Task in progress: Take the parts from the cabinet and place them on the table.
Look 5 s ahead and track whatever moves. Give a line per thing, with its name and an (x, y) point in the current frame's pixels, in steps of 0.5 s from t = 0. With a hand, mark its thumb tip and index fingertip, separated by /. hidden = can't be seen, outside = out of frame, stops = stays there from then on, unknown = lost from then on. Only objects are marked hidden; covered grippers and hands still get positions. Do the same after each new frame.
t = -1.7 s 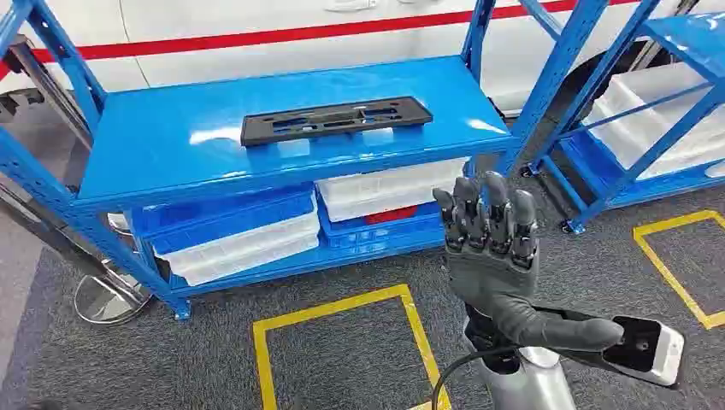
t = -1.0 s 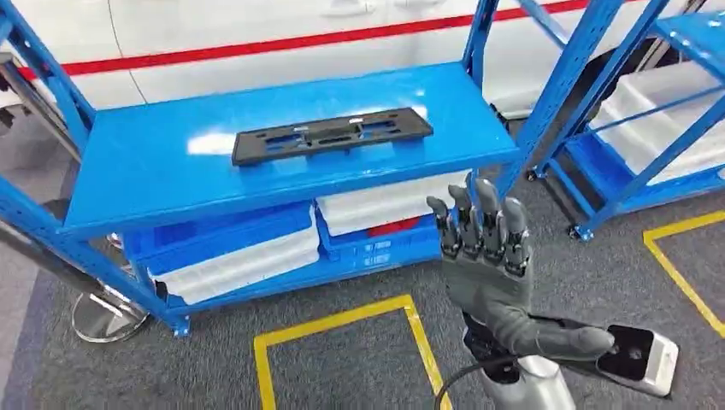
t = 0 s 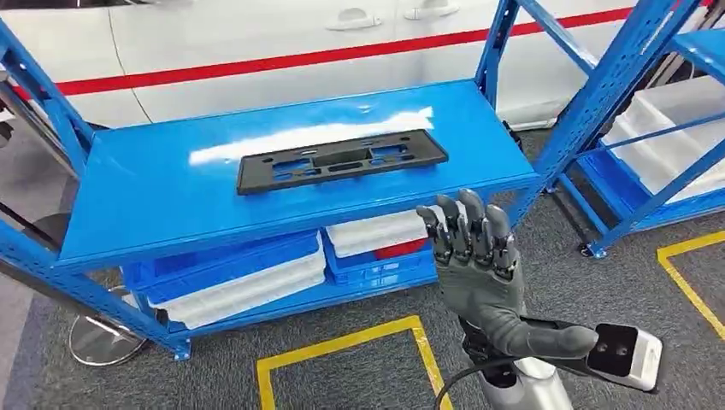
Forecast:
black license plate holder: (342, 160) (345, 169) (349, 179) (345, 190) (338, 205) (333, 214) (330, 222) (333, 226) (338, 225) (341, 222) (339, 218)
right robot hand: (595, 339)/(494, 208) (538, 319)/(451, 207) (481, 299)/(407, 206) (430, 283)/(367, 201) (378, 272)/(335, 186) (337, 265)/(320, 191) (345, 258)/(327, 200) (353, 256)/(328, 203) (355, 250)/(334, 213) (355, 245)/(338, 221) (354, 242)/(336, 218)

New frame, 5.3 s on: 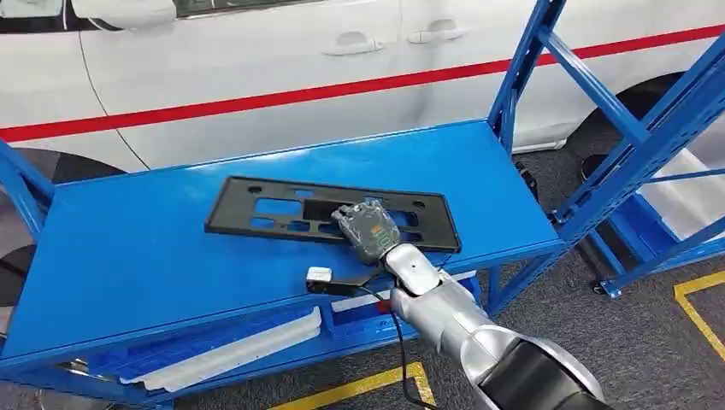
black license plate holder: (334, 214) (376, 130) (373, 189) (370, 247) (374, 265) (381, 291) (391, 297) (393, 294) (399, 301) (402, 283) (394, 282)
right robot hand: (353, 238)/(335, 213) (376, 195)/(402, 176) (379, 258)/(406, 229) (382, 321)/(410, 282) (379, 334)/(408, 298) (390, 359)/(416, 323) (400, 366)/(429, 328) (402, 362)/(431, 326) (406, 370)/(435, 330) (405, 357)/(435, 318) (399, 355)/(430, 317)

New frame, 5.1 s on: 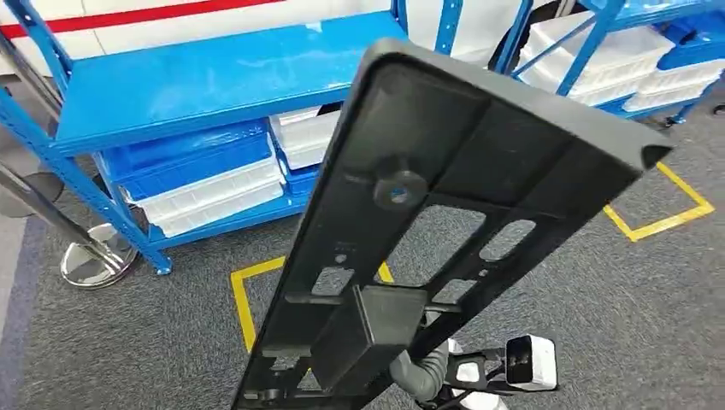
black license plate holder: (392, 283) (413, 266) (353, 272) (290, 333) (293, 299) (397, 263) (402, 281) (408, 294) (409, 293) (408, 289) (409, 269)
right robot hand: (398, 356)/(428, 317) (399, 362)/(417, 275) (353, 350)/(372, 256) (339, 344)/(359, 256) (346, 337)/(361, 261) (392, 330)/(397, 265) (398, 350)/(405, 282) (406, 360)/(412, 291) (409, 357)/(412, 293) (407, 355)/(410, 294) (406, 338)/(418, 275)

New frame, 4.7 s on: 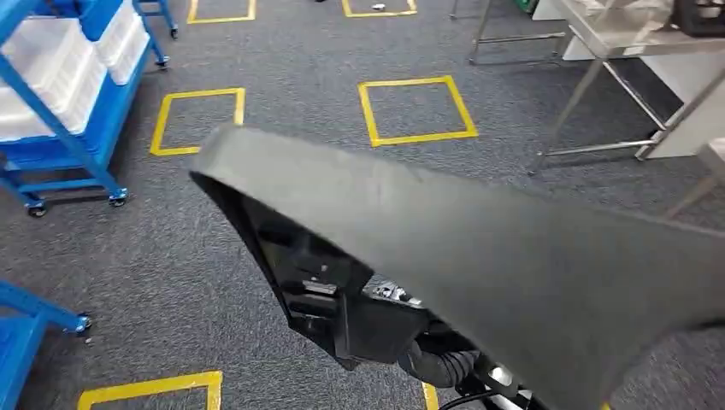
black license plate holder: (406, 287) (411, 257) (410, 255) (403, 262) (397, 269) (403, 270) (413, 270) (416, 274) stops
right robot hand: (404, 354)/(408, 293) (408, 326)/(425, 263) (409, 323)/(427, 262) (406, 328)/(424, 267) (404, 332)/(421, 272) (409, 332)/(426, 273) (416, 333)/(433, 276) (419, 338)/(435, 281) (421, 341)/(438, 284) stops

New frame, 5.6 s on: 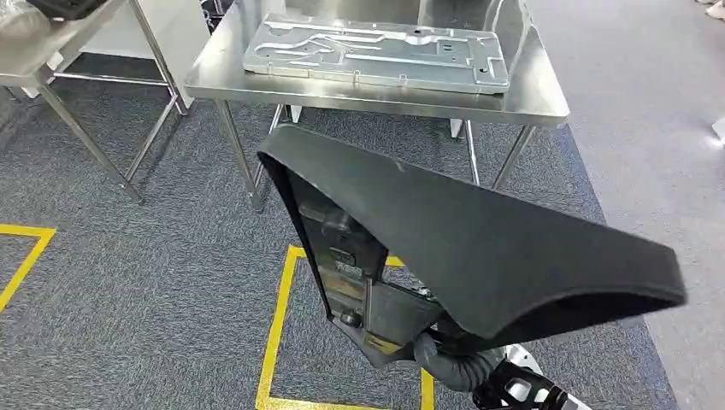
black license plate holder: (417, 276) (428, 273) (431, 277) (431, 273) (435, 265) (440, 257) (444, 249) (522, 159) (391, 117) (393, 138) (401, 180)
right robot hand: (423, 342)/(437, 288) (427, 340)/(442, 285) (428, 344)/(444, 287) (429, 343)/(446, 284) (431, 338)/(449, 277) (432, 332)/(451, 270) (434, 326)/(453, 263) (476, 201)/(494, 163) (432, 145)/(410, 116) (423, 157)/(403, 129) (396, 196)/(373, 170)

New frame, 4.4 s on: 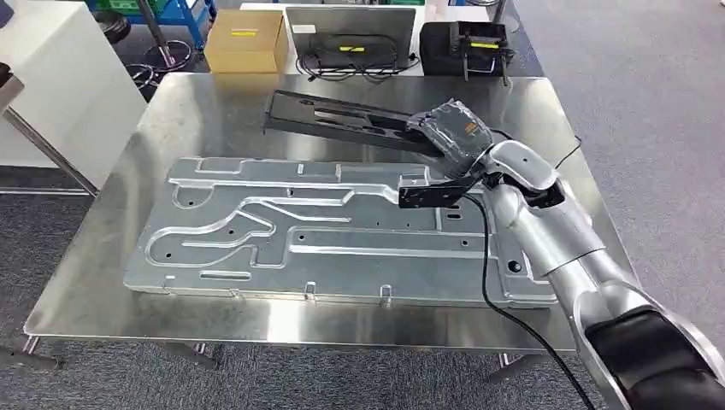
black license plate holder: (391, 129) (400, 171) (407, 206) (411, 209) (407, 205) (399, 191) (391, 173) (387, 152) (372, 120) (357, 92) (341, 69)
right robot hand: (428, 149)/(409, 121) (401, 189)/(379, 161) (407, 230)/(396, 201) (542, 279)/(599, 237) (630, 319)/(722, 284) (637, 336)/(722, 297) outside outside outside outside outside

